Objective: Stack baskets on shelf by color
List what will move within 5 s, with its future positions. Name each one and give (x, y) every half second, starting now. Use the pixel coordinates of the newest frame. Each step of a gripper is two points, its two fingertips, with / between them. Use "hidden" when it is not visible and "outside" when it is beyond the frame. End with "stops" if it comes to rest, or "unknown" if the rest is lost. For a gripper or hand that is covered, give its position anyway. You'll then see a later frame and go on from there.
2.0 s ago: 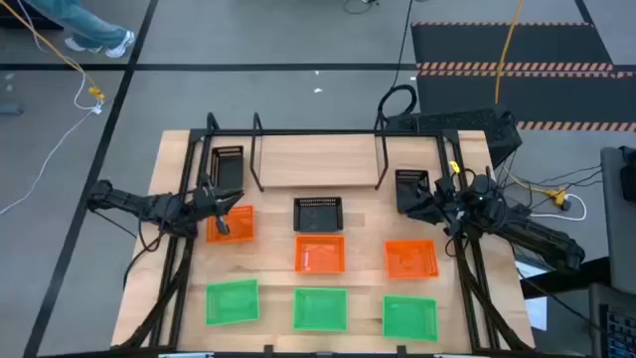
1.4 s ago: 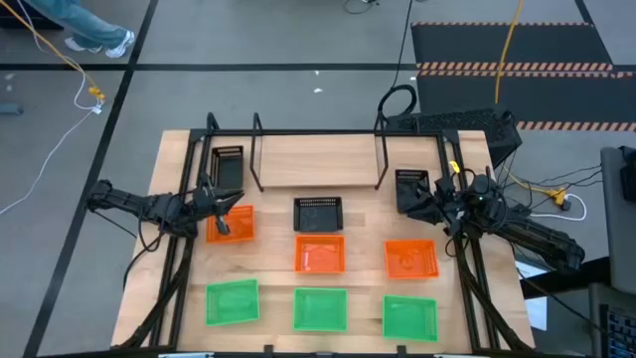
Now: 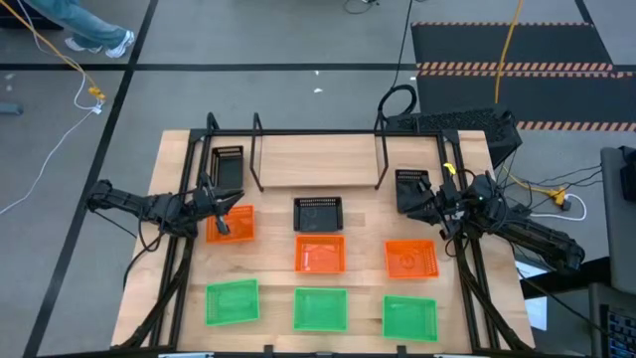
black plastic basket: (412, 191) (412, 191) (412, 191) (412, 191) (412, 191) (412, 191) (412, 191) (411, 190) (388, 163) (365, 136) (353, 126)
robot's left gripper: (243, 192)/(244, 194) (243, 191)/(244, 194) (237, 184)/(238, 187) (229, 177)/(230, 179) (230, 175)/(231, 178) (229, 174)/(231, 176) (232, 176)/(233, 179) (234, 178)/(236, 181) (233, 177)/(235, 180) (230, 170)/(232, 172) (228, 165)/(230, 167)
robot's right gripper: (406, 216)/(404, 212) (408, 204)/(407, 199) (402, 186)/(402, 182) (392, 186)/(392, 183) (406, 177)/(408, 174) (404, 207)/(406, 197) (402, 214)/(404, 205) (403, 216)/(404, 210) (420, 182)/(420, 182) (371, 118)/(371, 118) (348, 158)/(348, 158)

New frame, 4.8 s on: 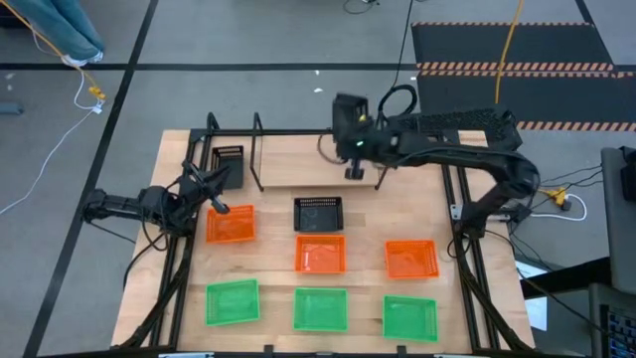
black plastic basket: (351, 119) (356, 137) (362, 155) (362, 155) (362, 155) (362, 155) (362, 155) (362, 155) hidden hidden hidden
black plastic basket: (318, 214) (318, 214) (318, 214) (318, 214) (318, 214) (318, 197) (317, 181) (325, 167) (345, 158) (361, 151) (361, 152)
robot's right gripper: (343, 144)/(343, 143) (350, 168)/(350, 168) (350, 173)/(351, 171) (347, 181)/(344, 172) (339, 206)/(333, 202) (344, 212)/(338, 209) (337, 214)/(336, 213) (347, 153)/(347, 153) (361, 153)/(362, 153) (364, 168)/(364, 167) (358, 169)/(358, 164)

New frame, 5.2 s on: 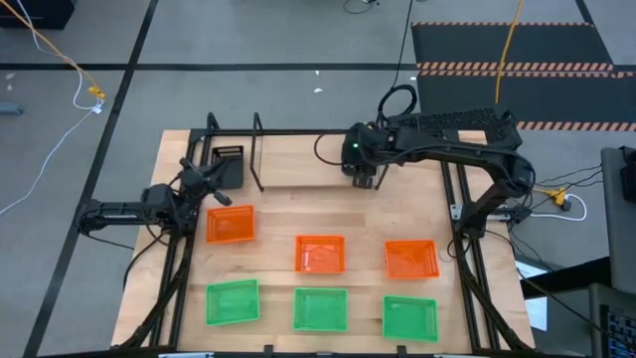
robot's left gripper: (227, 160)/(229, 161) (224, 162)/(230, 168) (239, 170)/(247, 178) (232, 170)/(240, 177) (236, 174)/(242, 183) (234, 172)/(239, 181) (237, 175)/(240, 184) (228, 161)/(234, 170) (212, 138)/(221, 143) (217, 137)/(227, 140) (220, 142)/(229, 144)
robot's right gripper: (351, 161)/(352, 153) (325, 175)/(325, 167) (295, 189)/(294, 180) (311, 195)/(310, 186) (329, 202)/(328, 193) (348, 202)/(348, 193) (350, 204)/(350, 195) stops

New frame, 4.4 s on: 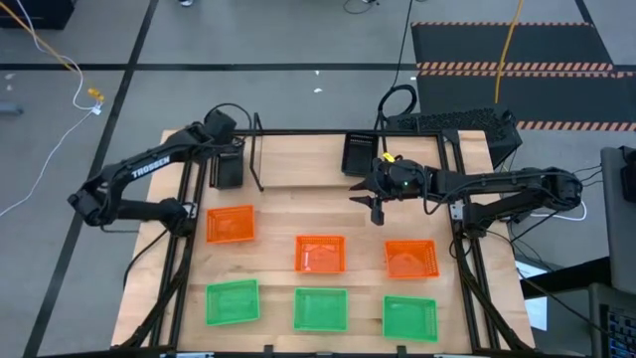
black plastic basket: (227, 167) (227, 167) (227, 167) (226, 167) (222, 168) (219, 165) (213, 152) (238, 143) (264, 134) (286, 128) (297, 132)
robot's left gripper: (215, 137)/(225, 140) (220, 141)/(230, 143) (217, 151)/(227, 152) (208, 163)/(219, 164) (203, 167)/(214, 167) (201, 173)/(206, 173) (196, 156)/(196, 156) (189, 139)/(189, 139) (235, 119)/(235, 119) (279, 123)/(279, 123) (289, 129)/(290, 129)
robot's right gripper: (349, 197)/(349, 189) (352, 200)/(353, 192) (354, 202)/(355, 194) (354, 202)/(355, 194) (355, 202)/(355, 194) (354, 202)/(354, 194) (353, 201)/(352, 192) (342, 181)/(343, 171) (315, 183)/(316, 170) (305, 183)/(304, 173) (307, 162)/(307, 153)

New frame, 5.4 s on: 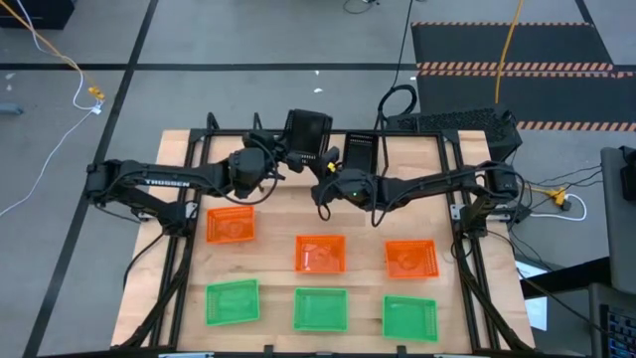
black plastic basket: (306, 135) (325, 132) (346, 140) (360, 151) (363, 154) (363, 154) (359, 157) (354, 161) (354, 161) (356, 156) (357, 153)
robot's left gripper: (291, 133)/(292, 133) (292, 131)/(294, 132) (289, 128)/(300, 142) (291, 139)/(301, 154) (279, 142)/(289, 157) (276, 170)/(285, 183) (261, 161)/(271, 174) (265, 157)/(275, 169) (279, 162)/(287, 176) stops
robot's right gripper: (309, 159)/(309, 157) (325, 154)/(325, 153) (355, 159)/(355, 159) (365, 169)/(365, 169) (365, 167)/(366, 159) (368, 190)/(368, 184) (368, 192)/(368, 188) (374, 194)/(374, 190) (364, 195)/(364, 191) (375, 176)/(376, 172) (364, 188)/(364, 183)

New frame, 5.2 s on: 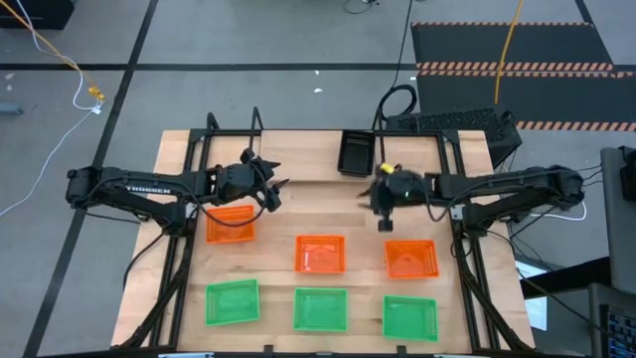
orange plastic basket: (320, 254) (320, 254) (316, 201) (311, 135) (317, 146) (319, 151) stops
robot's left gripper: (281, 164)/(289, 179) (287, 174)/(294, 191) (283, 169)/(291, 185) (280, 165)/(288, 181) (278, 166)/(287, 181) (277, 167)/(286, 182) (277, 167)/(285, 183) (264, 168)/(274, 183) (282, 186)/(291, 200) (288, 198)/(297, 212) (287, 198)/(296, 213)
robot's right gripper: (356, 206)/(356, 198) (345, 248)/(339, 242) (327, 240)/(327, 240) (317, 158)/(317, 158) (321, 163)/(321, 163) (326, 171)/(326, 170) (324, 172)/(325, 168) (353, 200)/(352, 191) (412, 250)/(407, 242) (438, 253)/(434, 250) (439, 258)/(434, 255)

